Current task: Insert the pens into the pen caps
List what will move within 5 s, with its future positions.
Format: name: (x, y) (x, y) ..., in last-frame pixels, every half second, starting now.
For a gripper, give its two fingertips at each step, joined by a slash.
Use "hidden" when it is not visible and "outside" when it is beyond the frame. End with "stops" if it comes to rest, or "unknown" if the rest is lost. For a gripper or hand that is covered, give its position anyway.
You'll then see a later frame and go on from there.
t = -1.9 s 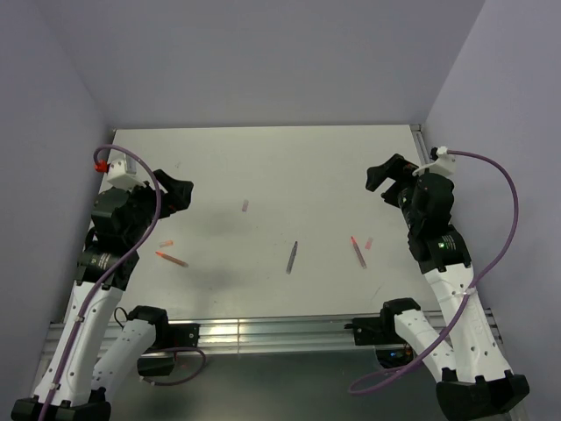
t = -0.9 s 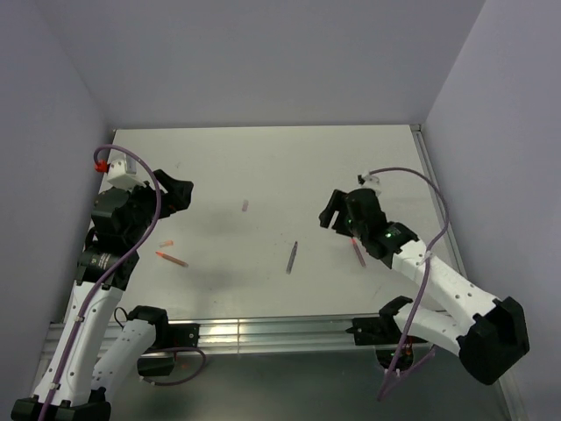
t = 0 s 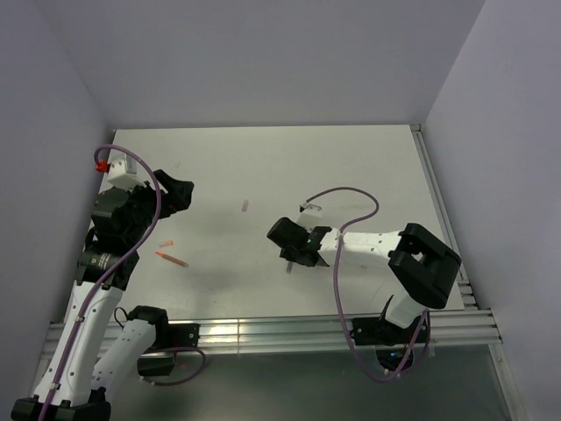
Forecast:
purple pen: (292, 257) (292, 257) (291, 257) (295, 261) (295, 252) (298, 247) (299, 248) (299, 249) (294, 250) (270, 235) (263, 227)
translucent purple pen cap: (245, 205) (245, 205) (245, 205) (245, 205) (245, 205) (245, 205) (245, 205) (245, 205) (248, 200) (253, 181) (250, 181)
robot's left gripper: (163, 191)/(190, 183) (163, 191)/(191, 183) (164, 191)/(192, 183) (173, 198)/(199, 188) (209, 198)/(232, 190) (226, 192)/(243, 189) (234, 198)/(248, 198) (239, 201)/(248, 202) (248, 198)/(248, 198) (250, 165)/(251, 165) (246, 172)/(246, 172)
robot's right gripper: (287, 250)/(297, 252) (290, 253)/(298, 254) (290, 253)/(296, 254) (292, 253)/(294, 253) (293, 246)/(294, 246) (296, 240)/(297, 240) (297, 243)/(299, 243) (297, 243)/(298, 243) (293, 245)/(295, 245) (268, 232)/(269, 231) (259, 220)/(260, 219)

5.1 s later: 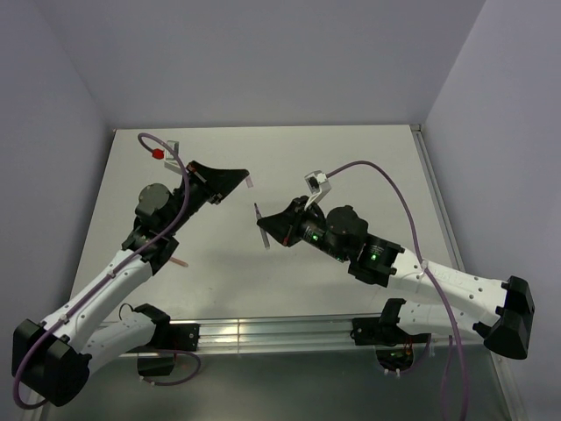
translucent purple pen cap: (249, 181) (251, 183) (255, 188) (257, 189) (260, 191) (265, 199) stops
robot's left gripper: (245, 170)/(245, 170) (247, 172)/(247, 172) (252, 176)/(252, 176) (254, 178)/(254, 178) (258, 181)/(258, 181) (263, 187)/(263, 187) (260, 190)/(260, 190) stops
robot's right gripper: (259, 220)/(260, 219) (259, 213)/(261, 213) (261, 212)/(262, 212) (263, 211)/(264, 211) (265, 212)/(266, 212) (268, 210)/(269, 210) (266, 211)/(267, 210) (263, 212)/(265, 212) (262, 214)/(266, 213) (259, 216)/(266, 215) (264, 221)/(271, 220)

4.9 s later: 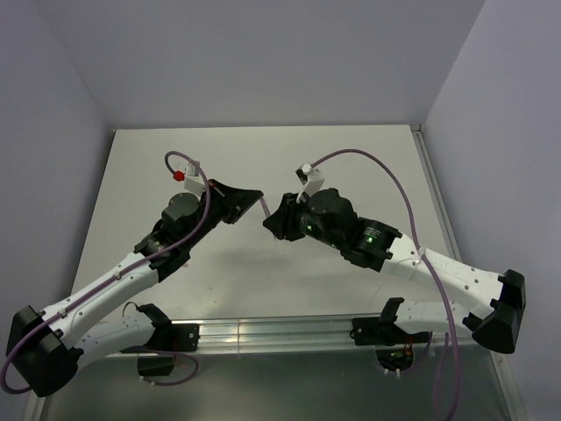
purple pen: (269, 220) (269, 219) (267, 224) (267, 225) (268, 225) (270, 223) (274, 205) (278, 187) (278, 170) (266, 174) (248, 174)
translucent purple pen cap: (263, 202) (263, 202) (260, 209) (260, 210) (261, 210) (264, 207) (270, 189) (276, 171) (277, 155) (268, 163) (251, 164)
robot's left gripper: (259, 192)/(259, 192) (260, 192)/(260, 191) (258, 198)/(258, 198) (257, 201)/(257, 201) (259, 201)/(259, 201) (261, 200)/(261, 200) (262, 198)/(262, 198) (248, 169)/(263, 167) (191, 171)/(213, 160) (181, 197)/(204, 188) (182, 201)/(206, 192)
robot's right gripper: (264, 221)/(271, 220) (267, 226)/(270, 225) (266, 232)/(268, 231) (265, 233)/(267, 232) (266, 232)/(268, 231) (266, 230)/(268, 229) (266, 229)/(269, 228) (274, 204)/(277, 203) (275, 177)/(277, 178) (269, 177)/(277, 177) (283, 182)/(294, 182)

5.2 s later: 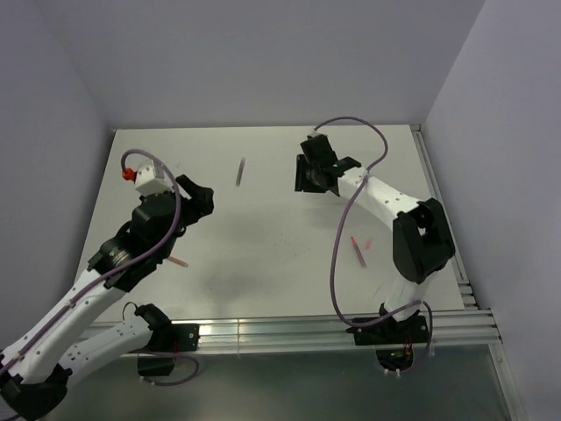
purple pen: (240, 173) (221, 171) (206, 171) stops
translucent purple pen cap: (242, 163) (223, 161) (207, 161) stops
robot's left gripper: (187, 198)/(209, 188) (183, 157)/(189, 151) (195, 162)/(195, 161) (196, 166)/(196, 166) (188, 169)/(192, 164) (176, 154)/(182, 145) (193, 170)/(200, 160) (195, 178)/(203, 169) stops
robot's right gripper: (297, 188)/(309, 188) (308, 206)/(320, 208) (310, 204)/(322, 206) (312, 208)/(324, 210) (315, 210)/(329, 211) (340, 230)/(355, 235) (350, 239)/(365, 247) (351, 244)/(365, 252) (349, 247)/(362, 254) (350, 246)/(357, 249) (352, 246)/(353, 246)

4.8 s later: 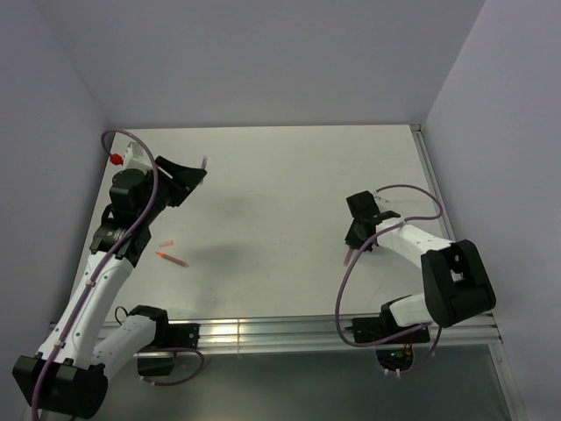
pink pen: (351, 252) (351, 253) hidden (380, 243) (371, 240) (337, 232) (310, 228) (300, 225) (299, 220) (301, 217) (301, 223)
translucent pink pen cap: hidden hidden (369, 243) (369, 243) (367, 242) (332, 234) (301, 229) (277, 225) (257, 225) (245, 227) (245, 227)
robot's left gripper: (195, 179)/(203, 171) (193, 180)/(201, 171) (194, 181)/(202, 172) (194, 181)/(202, 172) (194, 181)/(201, 173) (193, 180)/(201, 172) (196, 191)/(203, 182) (212, 204)/(217, 198) (235, 209)/(237, 208) (241, 214)/(241, 214) (233, 201)/(237, 198)
robot's right gripper: (352, 245)/(354, 246) (361, 236)/(362, 237) (390, 230)/(390, 230) (390, 238)/(391, 238) (375, 235)/(376, 235) (338, 224)/(339, 225) (311, 221)/(312, 221) (301, 218)/(301, 218) (299, 211)/(300, 211) (302, 208)/(303, 208) (303, 215)/(304, 215)

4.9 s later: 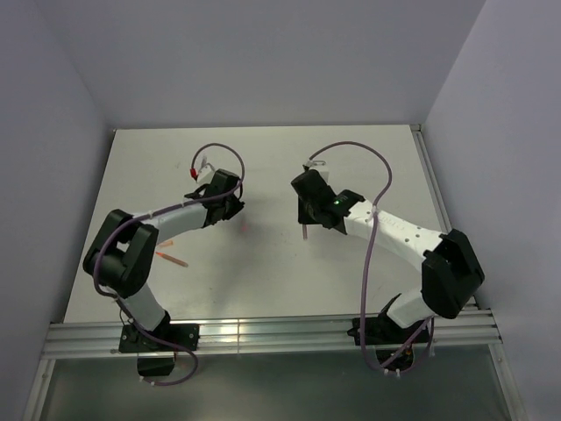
pink pen: (303, 223) (287, 223) (275, 211) (263, 199) (250, 199) (248, 197) (246, 197) hidden hidden hidden (174, 182)
robot's left gripper: (235, 208)/(238, 206) (230, 180)/(238, 173) (238, 196)/(246, 194) (254, 211)/(261, 214) (258, 207)/(264, 210) (259, 207)/(260, 208) (257, 208)/(258, 208) (231, 203)/(233, 202) (213, 220)/(215, 218) (200, 201)/(203, 199) (188, 196)/(191, 194)
robot's right gripper: (303, 215)/(304, 215) (284, 215)/(284, 215) (271, 209)/(272, 209) (261, 190)/(262, 190) (247, 192)/(248, 192) (246, 187)/(247, 187) (245, 189)/(246, 189) (256, 184)/(276, 187) (252, 213)/(260, 214) (239, 213)/(247, 215) (241, 220)/(250, 221)

